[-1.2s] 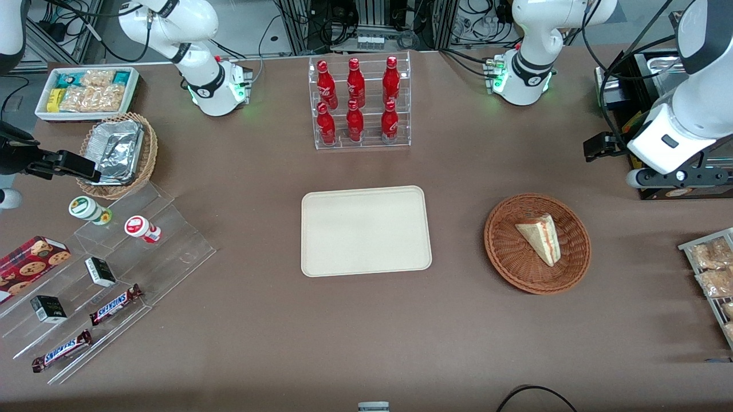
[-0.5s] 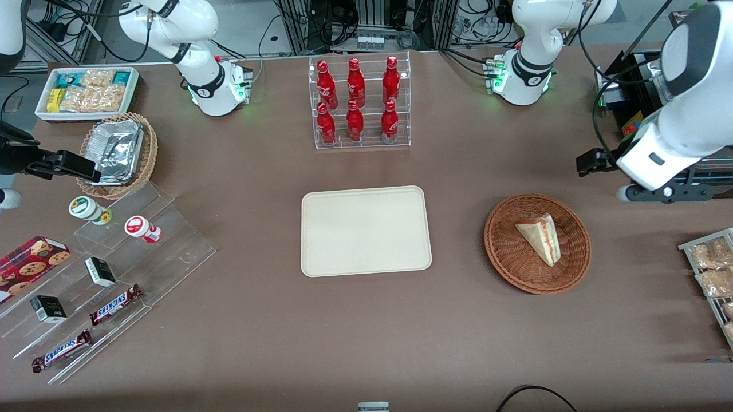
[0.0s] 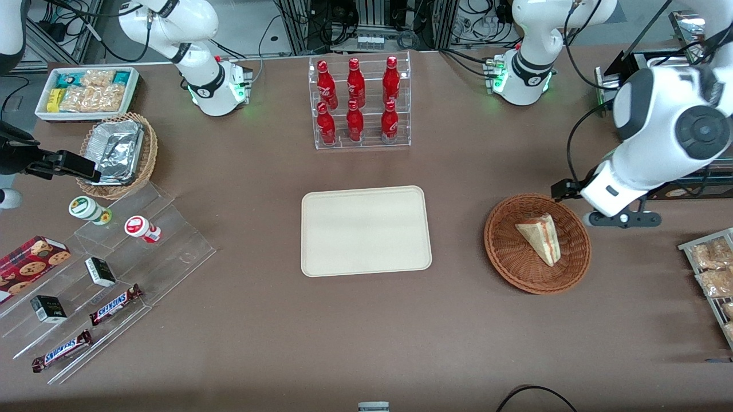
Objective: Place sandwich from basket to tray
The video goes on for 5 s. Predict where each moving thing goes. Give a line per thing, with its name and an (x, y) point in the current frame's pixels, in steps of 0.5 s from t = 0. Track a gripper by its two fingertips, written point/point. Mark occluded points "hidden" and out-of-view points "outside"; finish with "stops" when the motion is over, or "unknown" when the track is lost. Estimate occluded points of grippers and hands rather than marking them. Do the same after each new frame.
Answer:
gripper: (558, 198)/(598, 198) (546, 211)/(582, 211) (544, 220)/(577, 214) (541, 232)/(567, 216) (538, 234)/(561, 216) (533, 236)/(556, 218) (535, 233)/(548, 222) (536, 223)/(541, 219) (511, 213)/(517, 211) (447, 211)/(453, 209) (390, 214)/(395, 213)

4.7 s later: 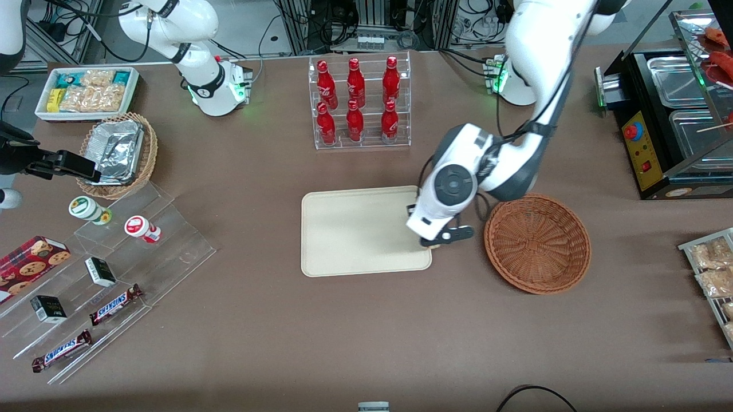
gripper: (426, 212)/(431, 211) (373, 215)/(378, 214) (358, 214)/(363, 213) (359, 216)/(364, 214) (357, 217)/(368, 214) (344, 218)/(373, 209) (349, 217)/(382, 206) (403, 220)/(440, 214) (486, 213)/(526, 214) (561, 185)/(602, 187) (583, 166)/(628, 169)

